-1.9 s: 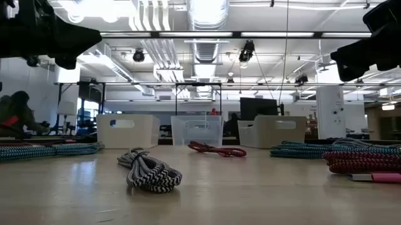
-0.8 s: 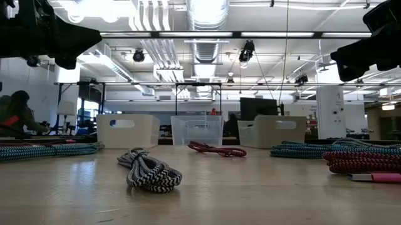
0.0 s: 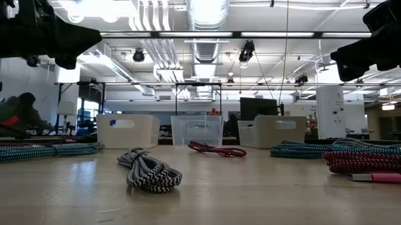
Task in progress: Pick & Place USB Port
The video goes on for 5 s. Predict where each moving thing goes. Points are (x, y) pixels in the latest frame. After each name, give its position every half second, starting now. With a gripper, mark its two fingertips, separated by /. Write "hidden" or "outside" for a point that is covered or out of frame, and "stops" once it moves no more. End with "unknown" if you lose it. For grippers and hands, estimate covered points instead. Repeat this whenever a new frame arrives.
robot's left gripper: (102, 44)/(100, 40) (102, 44)/(100, 40) (102, 44)/(100, 40) (102, 44)/(100, 40) (102, 44)/(100, 40) (102, 44)/(100, 40) (102, 44)/(100, 40) (103, 48)/(101, 43) (108, 47)/(108, 40) (117, 67)/(119, 58) (112, 95)/(116, 90)
robot's right gripper: (337, 54)/(332, 57) (337, 54)/(332, 57) (337, 54)/(332, 57) (337, 54)/(332, 57) (337, 54)/(332, 57) (337, 54)/(332, 57) (337, 52)/(333, 56) (324, 38)/(321, 40) (318, 24)/(313, 31) (288, 34)/(287, 39) (270, 67)/(273, 69)

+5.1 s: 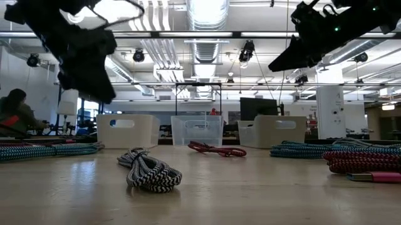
red braided USB cable: (31, 147) (31, 147) (31, 147) (31, 147) (30, 147) (41, 135) (88, 99) (134, 92) (132, 114) (127, 125) hidden
robot's left gripper: (109, 103)/(113, 98) (84, 133)/(90, 130) (75, 146)/(81, 145) (54, 130)/(59, 133) (34, 143)/(38, 149) (38, 146)/(39, 146) (109, 83)/(109, 83) (146, 86)/(146, 86) (137, 122)/(140, 122) (132, 134)/(137, 134) (139, 113)/(143, 113)

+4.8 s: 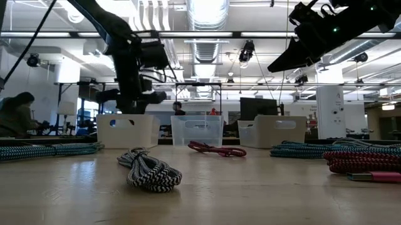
red braided USB cable: (217, 149) (217, 149) (217, 149) (217, 149) (217, 149) (217, 149) (217, 149) (224, 125) (228, 114) (226, 115) (223, 113)
robot's left gripper: (135, 124)/(139, 124) (142, 98)/(146, 97) (151, 87)/(154, 86) (155, 78)/(157, 76) (155, 77)/(157, 75) (154, 77)/(156, 76) (154, 78)/(156, 76) (155, 77)/(157, 75) (189, 72)/(189, 70) (209, 100)/(208, 100) (211, 109)/(211, 112)
robot's right gripper: (269, 70)/(270, 71) (269, 70)/(271, 71) (268, 70)/(271, 71) (261, 88)/(264, 91) (225, 114)/(229, 118) (214, 151)/(219, 150) (212, 156)/(212, 156) (231, 116)/(231, 116) (234, 116)/(234, 116) (230, 112)/(230, 112) (227, 109)/(227, 109)

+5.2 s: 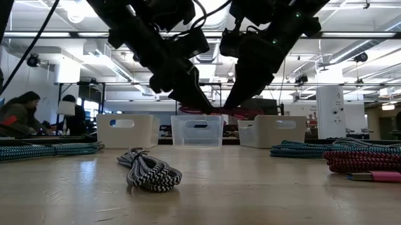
red braided USB cable: (221, 112) (219, 111) (214, 113) (189, 92) (159, 88) (130, 107) (122, 125) hidden hidden hidden hidden
robot's left gripper: (210, 111)/(210, 112) (210, 112)/(209, 113) (206, 115)/(206, 116) (183, 100)/(183, 100) (160, 84)/(161, 84) (125, 110)/(126, 111) (119, 130)/(121, 130) (118, 132)/(124, 134) (130, 122)/(136, 124) (142, 91)/(147, 92) (144, 88)/(148, 88)
robot's right gripper: (226, 108)/(226, 108) (224, 107)/(224, 107) (227, 101)/(226, 102) (250, 68)/(248, 71) (267, 75)/(267, 76) (272, 87)/(272, 88) (267, 84)/(267, 85) (265, 82)/(265, 84) (276, 77)/(275, 79) (377, 88)/(370, 98) outside

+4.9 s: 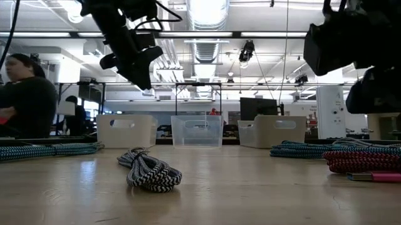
red braided USB cable: (367, 166) (367, 166) (363, 169) (359, 160) (302, 58) (268, 58) (233, 59) (205, 59) (205, 60) (204, 61) (202, 66)
robot's left gripper: (143, 87)/(148, 88) (143, 89)/(148, 89) (143, 88)/(148, 89) (147, 86)/(152, 87) (169, 74)/(172, 73) (190, 59)/(192, 57) (197, 66)/(198, 63) (202, 77)/(205, 71) (208, 65)/(211, 59) (209, 64)/(209, 63) (207, 71)/(207, 71)
robot's right gripper: outside outside outside (388, 156)/(388, 156) (278, 48)/(278, 48) (252, 36)/(252, 37) (214, 44)/(214, 44) (199, 48)/(199, 48) (197, 45)/(197, 45) (198, 46)/(198, 48) (205, 45)/(205, 51)

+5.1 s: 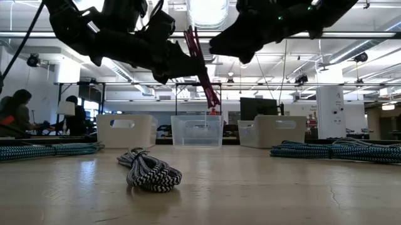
red braided USB cable: (202, 67) (169, 72) (157, 94) (145, 115) (141, 122) hidden hidden hidden hidden hidden hidden
robot's left gripper: (206, 71)/(206, 71) (170, 76)/(171, 76) (143, 94)/(144, 94) (141, 125)/(142, 125) (139, 136)/(141, 135) (135, 136)/(139, 136) (141, 118)/(144, 117) (148, 86)/(150, 84) (106, 103)/(108, 102) (71, 141)/(75, 141) (67, 153)/(71, 153)
robot's right gripper: (211, 44)/(211, 50) (229, 51)/(227, 60) (225, 80)/(225, 87) (225, 85)/(224, 91) stops

